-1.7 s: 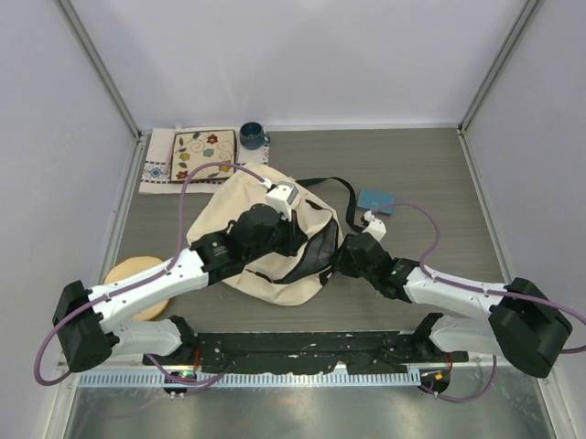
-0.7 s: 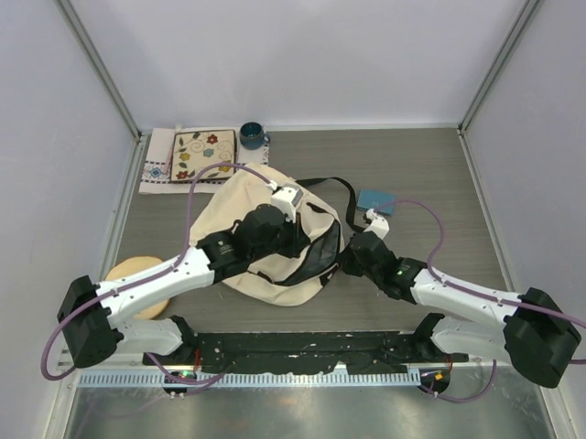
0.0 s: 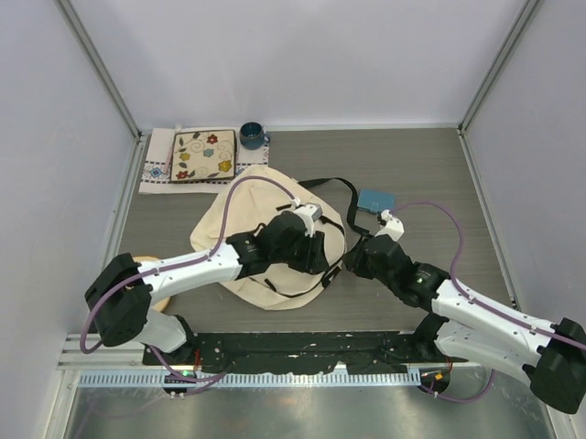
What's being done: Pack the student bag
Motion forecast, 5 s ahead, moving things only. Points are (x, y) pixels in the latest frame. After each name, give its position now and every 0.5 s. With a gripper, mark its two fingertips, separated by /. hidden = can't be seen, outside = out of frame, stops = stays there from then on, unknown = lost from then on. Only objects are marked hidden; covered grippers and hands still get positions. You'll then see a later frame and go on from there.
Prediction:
robot's left gripper: (316, 262)/(328, 266) (280, 248)/(308, 253) (240, 275)/(269, 270) (227, 270)/(257, 260) (225, 285)/(249, 271) (230, 292)/(252, 278) (235, 286)/(251, 276) (235, 284)/(251, 273) (231, 287)/(252, 273) (227, 285)/(248, 270) (233, 293)/(256, 277)
robot's right gripper: (344, 257)/(352, 259) (342, 249)/(363, 255) (330, 258)/(349, 265) (326, 238)/(351, 244) (300, 259)/(324, 255) (281, 281)/(300, 273) (278, 284)/(296, 275) (277, 281)/(296, 272) (277, 276)/(298, 268) (288, 273)/(311, 266) (285, 281)/(305, 274)

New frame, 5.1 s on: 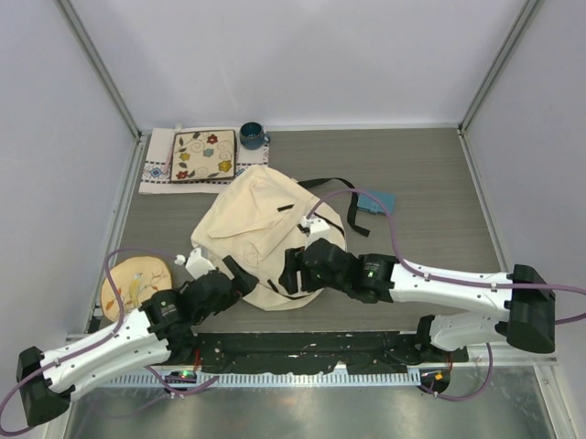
robot's left gripper: (232, 295)/(256, 279) (237, 295)/(256, 280) (241, 286)/(246, 281) (244, 284)/(246, 283) (244, 283)/(245, 282) (244, 284)/(246, 283) (243, 285)/(248, 281) (245, 295)/(263, 281) (259, 284)/(259, 284) (248, 284)/(248, 284) (244, 288)/(245, 287)
robot's right gripper: (280, 281)/(301, 274) (273, 284)/(291, 278) (268, 284)/(286, 278) (267, 280)/(281, 275) (271, 283)/(281, 279) (279, 276)/(283, 275) (283, 277)/(284, 277) (284, 277)/(284, 277) (287, 283)/(288, 283) (295, 283)/(295, 282) (298, 283)/(299, 283)

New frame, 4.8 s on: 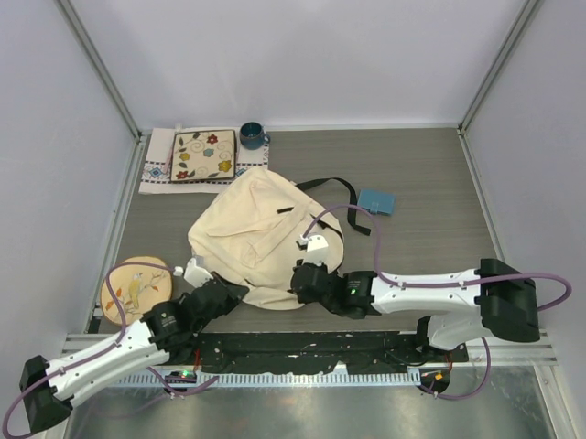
robot's left gripper: (244, 288)/(245, 288) (241, 285)/(242, 285) (226, 286)/(248, 275) (238, 277)/(267, 273) (258, 307)/(280, 294) (272, 303)/(286, 280) (276, 303)/(286, 281) (279, 302)/(287, 286) (279, 297)/(284, 288) (278, 291)/(278, 290) (266, 283)/(266, 282)
robot's right gripper: (297, 283)/(297, 282) (302, 285)/(302, 285) (305, 286)/(305, 286) (304, 286)/(305, 286) (304, 284)/(305, 283) (304, 280)/(305, 280) (303, 280)/(304, 280) (302, 280)/(303, 280) (297, 291)/(297, 290) (297, 290)/(297, 290) (307, 273)/(308, 273)

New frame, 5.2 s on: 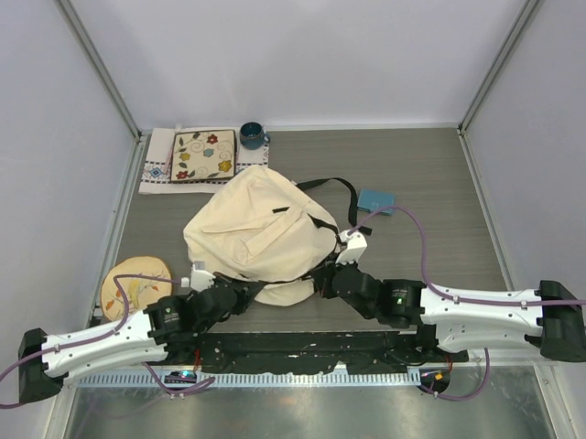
cream backpack: (262, 235) (262, 235) (262, 236) (262, 236) (262, 236) (262, 237) (261, 239) (260, 241) (260, 242) (260, 242) (265, 248)
robot's left gripper: (260, 283)/(260, 283) (251, 284)/(254, 278) (257, 266)/(283, 266) (273, 261)/(298, 281) (288, 271)/(306, 290) (298, 280)/(299, 281) (289, 293)/(290, 293) (273, 298)/(288, 306) (285, 268)/(311, 283) (306, 280)/(328, 297) (314, 293)/(315, 293)
robot's right gripper: (314, 271)/(314, 271) (325, 262)/(326, 262) (327, 262)/(327, 262) (327, 262)/(327, 262) (326, 263)/(327, 263) (325, 263)/(326, 263) (331, 252)/(332, 252) (336, 249)/(337, 249) (333, 262)/(333, 262) (338, 261)/(338, 261) (339, 261)/(339, 261)

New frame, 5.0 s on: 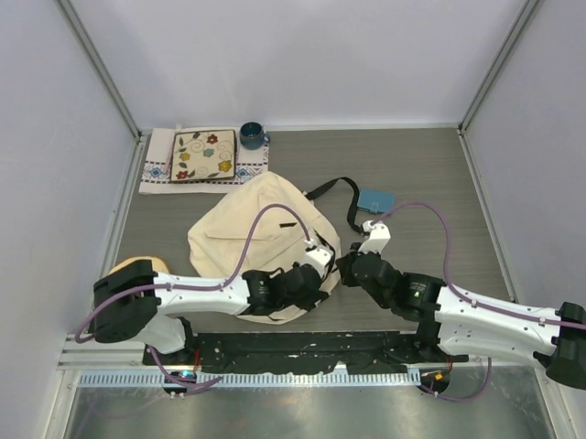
cream backpack: (265, 248) (268, 259) (268, 260) (268, 260) (269, 260) (269, 262) stops
robot's left gripper: (314, 293)/(315, 294) (306, 316)/(307, 316) (284, 297)/(311, 310) (315, 288)/(342, 303) (328, 294)/(329, 295) (329, 301)/(330, 302) (325, 310)/(326, 310) (297, 290)/(325, 304) (327, 291)/(351, 300) (336, 288)/(344, 290) (339, 291)/(339, 291)

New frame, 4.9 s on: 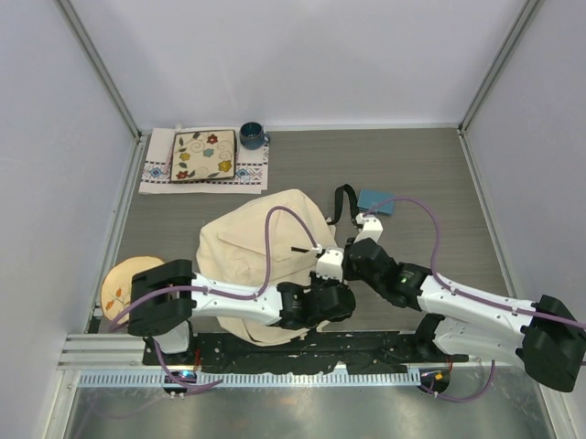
cream backpack: (270, 266) (270, 267) (271, 269) (271, 270) (271, 270) (272, 268) (282, 259) (290, 253) stops
blue wallet: (376, 202) (376, 202) (376, 202) (376, 202) (376, 202) (376, 202) (376, 202) (376, 202) (376, 202) (383, 212) (396, 231)
robot's left gripper: (339, 290)/(339, 290) (340, 299)/(340, 299) (335, 310)/(335, 311) (302, 290)/(333, 301) (236, 274)/(268, 271) (230, 281)/(262, 277) (250, 259)/(281, 259) (238, 254)/(269, 250) (237, 257)/(268, 254) (236, 262)/(266, 258) (237, 263)/(267, 260)
robot's right gripper: (338, 260)/(338, 260) (334, 260)/(334, 260) (332, 252)/(332, 252) (325, 237)/(348, 238) (323, 264)/(345, 266) (326, 268)/(333, 269) (343, 268)/(344, 269) (351, 233)/(369, 241) (367, 176)/(392, 190) (369, 191)/(395, 200) (386, 216)/(413, 228)

